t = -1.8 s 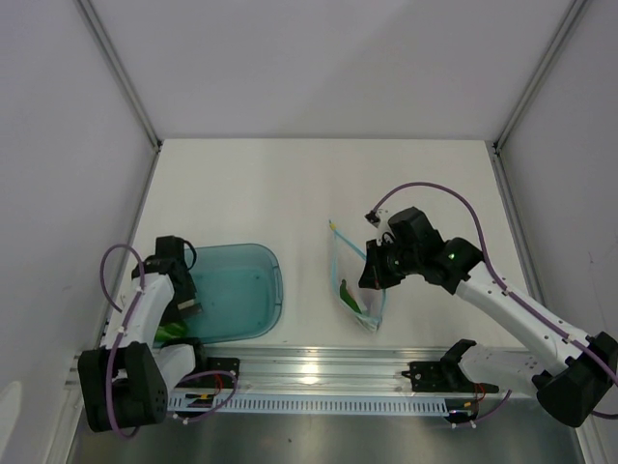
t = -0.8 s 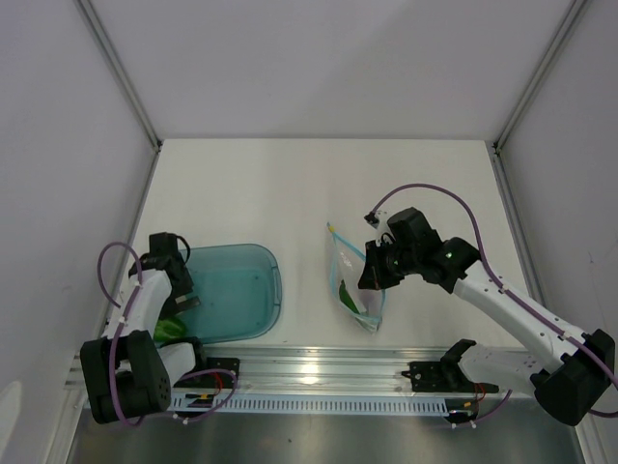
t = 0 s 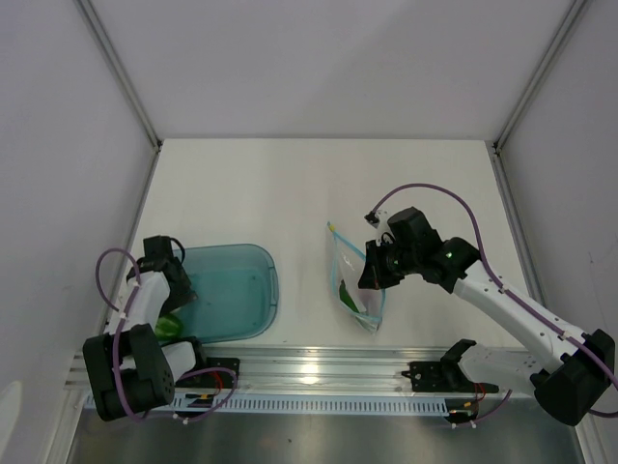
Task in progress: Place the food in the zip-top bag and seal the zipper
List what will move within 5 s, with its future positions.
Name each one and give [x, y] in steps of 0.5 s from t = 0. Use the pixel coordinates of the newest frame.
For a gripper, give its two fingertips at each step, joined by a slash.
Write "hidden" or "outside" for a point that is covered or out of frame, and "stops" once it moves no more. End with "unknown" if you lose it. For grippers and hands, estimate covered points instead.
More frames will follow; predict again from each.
white egg: hidden hidden [192, 298] [204, 291] [216, 283] [223, 280] [223, 280] [226, 278] [226, 268] [238, 241] [286, 227]
robot's left gripper: [191, 295]/[180, 273] [190, 284]/[189, 282] [198, 275]/[198, 272] [188, 298]/[187, 268] [200, 301]/[203, 272] [215, 294]/[222, 266] [224, 290]/[232, 265] [226, 285]/[230, 270] [225, 283]/[229, 267] [234, 236]/[240, 224] [291, 223]/[301, 228]

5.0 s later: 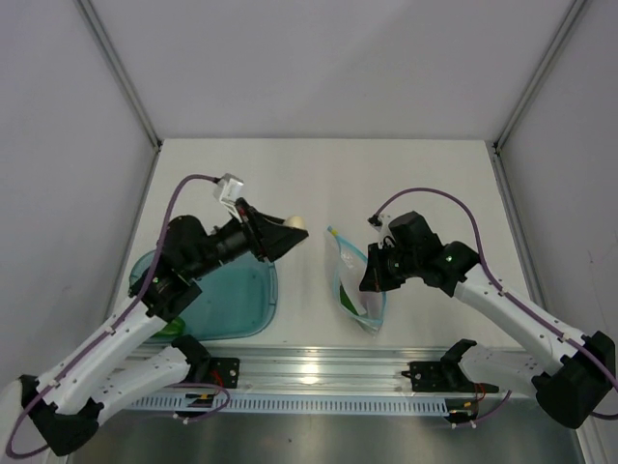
white egg: [294, 228] [328, 243] [361, 260] [356, 295] [358, 295] hidden hidden hidden hidden hidden hidden
robot's left gripper: [297, 224]/[306, 231] [354, 251]/[362, 264] [363, 256]/[372, 268] [356, 251]/[371, 271] [336, 241]/[360, 262] [265, 225]/[297, 221] [203, 261]/[229, 236] [177, 311]/[191, 279] [164, 330]/[170, 297] [159, 343]/[163, 311] [161, 345]/[164, 313]

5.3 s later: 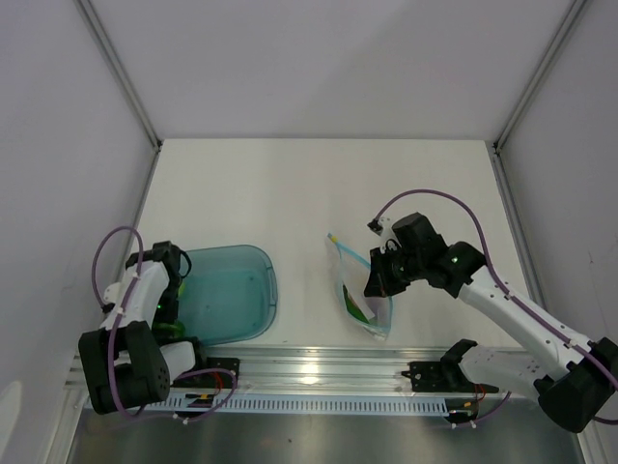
green bell pepper: [166, 328] [166, 328] [170, 321] [178, 303] [238, 260] [303, 237] [350, 248] [363, 252] [366, 260] [357, 279] [358, 279]
robot's left gripper: [161, 345]/[164, 316] [161, 343]/[163, 319] [164, 337]/[168, 312] [170, 315]/[175, 287] [223, 265]/[236, 244] [302, 233]/[312, 236] [347, 242]/[353, 253] [359, 247]/[366, 258] [360, 257]/[369, 269] [348, 279]/[362, 289] [346, 275]/[364, 288]
robot's right gripper: [365, 293]/[365, 293] [366, 293]/[366, 293] [365, 293]/[365, 293] [365, 293]/[365, 293] [365, 292]/[365, 292] [366, 290]/[366, 290] [367, 289]/[367, 289] [370, 288]/[370, 288] [375, 287]/[375, 287] [374, 279]/[374, 279] [376, 278]/[376, 278]

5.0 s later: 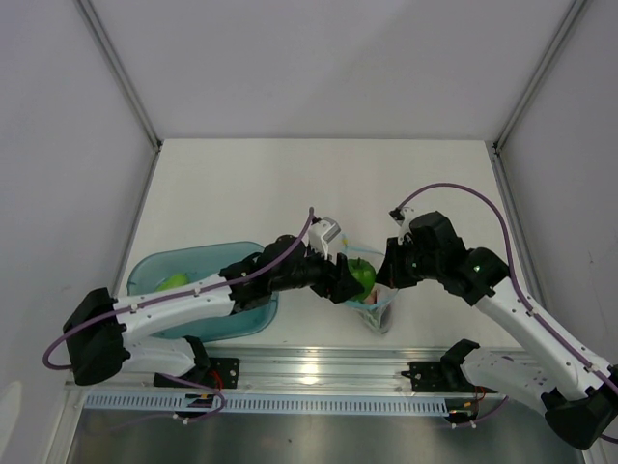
green bell pepper: [358, 278] [362, 288] stops
light green gourd: [168, 288] [168, 288] [168, 288] hidden hidden [168, 288] [170, 288] [178, 287] [190, 273] [232, 236] [318, 230]
robot's left gripper: [345, 275]/[364, 288] [337, 266]/[359, 283] [284, 235]/[312, 240] [211, 257]/[233, 236] [183, 299]/[189, 268] [173, 309]/[170, 278] [176, 305]/[171, 275] [173, 298]/[170, 281] [183, 285]/[183, 269] [226, 239]/[230, 230] [315, 223]/[320, 230]

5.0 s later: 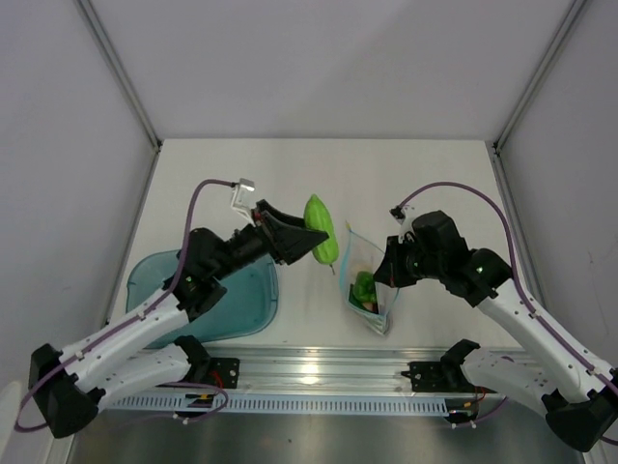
clear zip-top bag with blue zipper: [369, 283] [367, 288] [367, 290] [368, 291] [367, 291] [363, 289] [358, 286] stops
light green gourd: [321, 230] [363, 241] [367, 264] [364, 297] [364, 307] [360, 308] [355, 306] [353, 308] [354, 313] [352, 308] [351, 306]
robot's left gripper: [322, 224]/[326, 231] [365, 236]/[371, 244] [369, 257]/[376, 264] [352, 252]/[372, 269] [322, 245]/[349, 257] [347, 260]/[362, 267] [347, 253]/[347, 253] [356, 256]/[356, 256] [362, 254]/[363, 256] [359, 258]/[365, 270] [359, 252]/[369, 267]
robot's right gripper: [375, 276]/[375, 276] [375, 275]/[375, 275] [377, 275]/[377, 275] [378, 275]/[378, 275] [378, 275]/[378, 275] [377, 277]/[377, 277] [367, 289]/[385, 284] [350, 295]/[362, 288] [347, 293]/[359, 286] [358, 280]/[374, 274] [362, 269]/[377, 267]

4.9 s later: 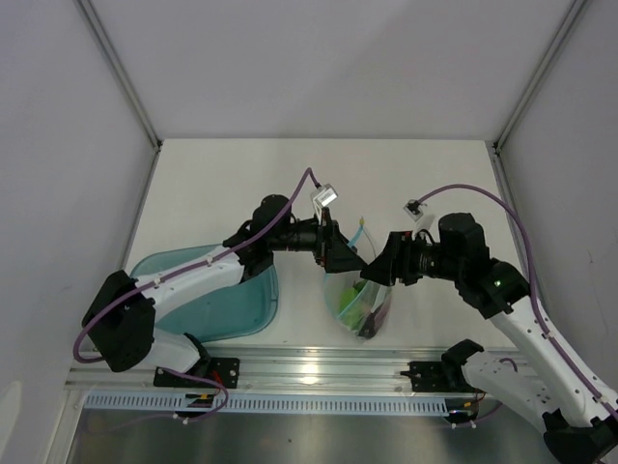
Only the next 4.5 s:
clear zip-top bag with blue zipper: [357, 290] [359, 290] [361, 291] [362, 293] [362, 294] [363, 295] [359, 298] [332, 307] [327, 327] [324, 332]
white egg: hidden hidden hidden hidden hidden hidden hidden [373, 295] [383, 335] [375, 339]
green bell pepper: [363, 292] [363, 292] [364, 292] [365, 294] [365, 295] [367, 295] [364, 297] [344, 307] [349, 336] [341, 338]
light green gourd: [351, 306] [351, 306] [351, 307] [352, 307] [352, 308] [354, 310] [349, 313] [316, 316] [309, 333] [304, 334]
robot's left gripper: [358, 252]/[367, 266] [359, 259]/[372, 273] [360, 260]/[376, 275] [363, 256]/[383, 270] [359, 269]/[386, 284] [365, 271]/[372, 275] [362, 275]/[362, 275] [341, 293]/[341, 293] [331, 313]/[331, 313] [328, 313]/[328, 313]
robot's right gripper: [361, 272]/[376, 269] [366, 253]/[378, 255] [366, 253]/[373, 256] [365, 254]/[371, 259] [371, 247]/[376, 253] [374, 250]/[380, 257] [381, 248]/[393, 252] [377, 261]/[391, 260] [365, 281]/[374, 276] [351, 301]/[353, 289]

